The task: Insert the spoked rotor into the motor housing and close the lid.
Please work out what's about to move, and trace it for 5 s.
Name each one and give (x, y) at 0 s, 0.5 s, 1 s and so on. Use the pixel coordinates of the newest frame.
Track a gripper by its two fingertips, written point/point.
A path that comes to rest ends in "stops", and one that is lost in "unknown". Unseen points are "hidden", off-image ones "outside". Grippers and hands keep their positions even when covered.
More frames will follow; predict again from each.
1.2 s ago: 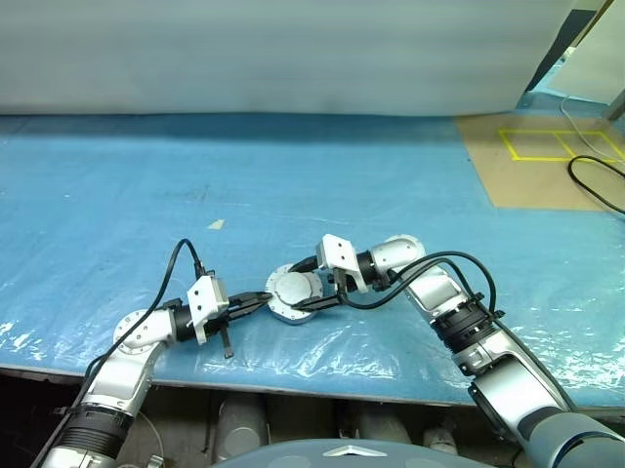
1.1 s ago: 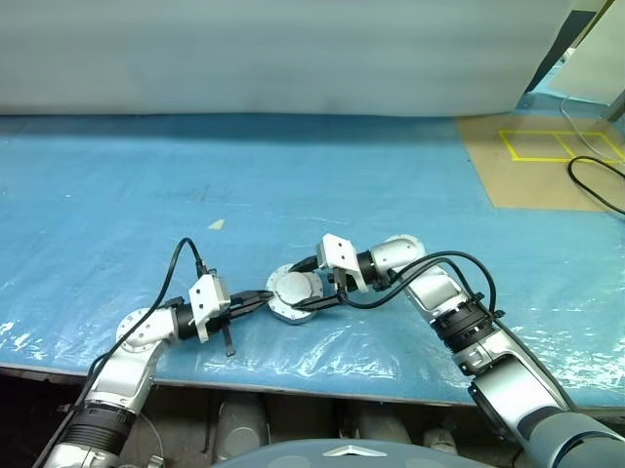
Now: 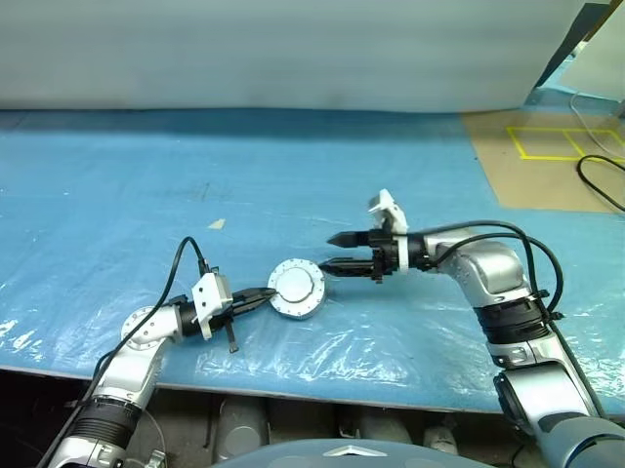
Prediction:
silver round motor housing with lid: (297, 289) (297, 289) (297, 289) (297, 289) (289, 280) (289, 252) (281, 213) (275, 197) stops
left gripper: (274, 290)/(276, 292) (274, 290)/(276, 292) (274, 290)/(276, 292) (274, 290)/(276, 292) (251, 231)/(254, 234) (232, 230)/(234, 233) (227, 224)/(230, 228) (245, 206)/(247, 218) (261, 205)/(262, 220) (263, 208)/(265, 222) (266, 201)/(267, 216)
right gripper: (326, 241)/(317, 266) (316, 281)/(317, 286) (310, 277)/(316, 282) (313, 274)/(318, 279) (309, 270)/(314, 277) (312, 243)/(317, 253) (306, 208)/(312, 219) (302, 192)/(307, 205) (302, 192)/(308, 205) (300, 196)/(305, 207) (299, 198)/(304, 209)

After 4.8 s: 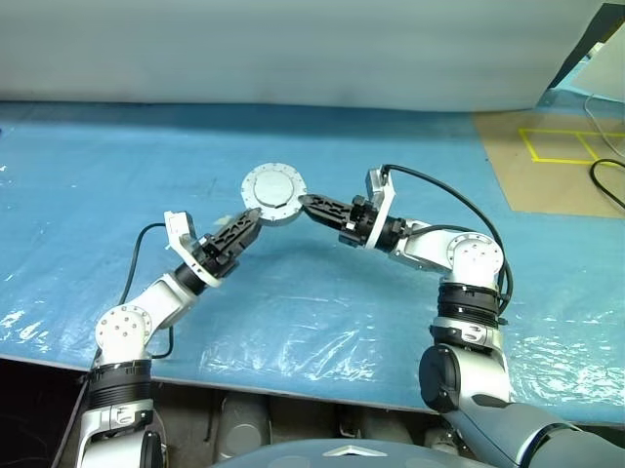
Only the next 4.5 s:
silver round motor housing with lid: (274, 194) (277, 195) (279, 196) (280, 193) (245, 186) (187, 191) (163, 206) (138, 220) (133, 223) (133, 223)
left gripper: (260, 208)/(262, 222) (275, 190)/(275, 208) (287, 175)/(286, 196) (288, 172)/(287, 193) (251, 165)/(253, 187) (192, 173)/(196, 193) (150, 189)/(155, 212) (108, 206)/(114, 230) (135, 200)/(147, 220) (232, 166)/(256, 181)
right gripper: (299, 197)/(304, 209) (300, 199)/(305, 209) (302, 199)/(307, 209) (304, 194)/(310, 206) (306, 193)/(312, 205) (308, 205)/(314, 214) (313, 210)/(318, 218) (317, 214)/(322, 222) (323, 211)/(329, 219) (332, 205)/(340, 212)

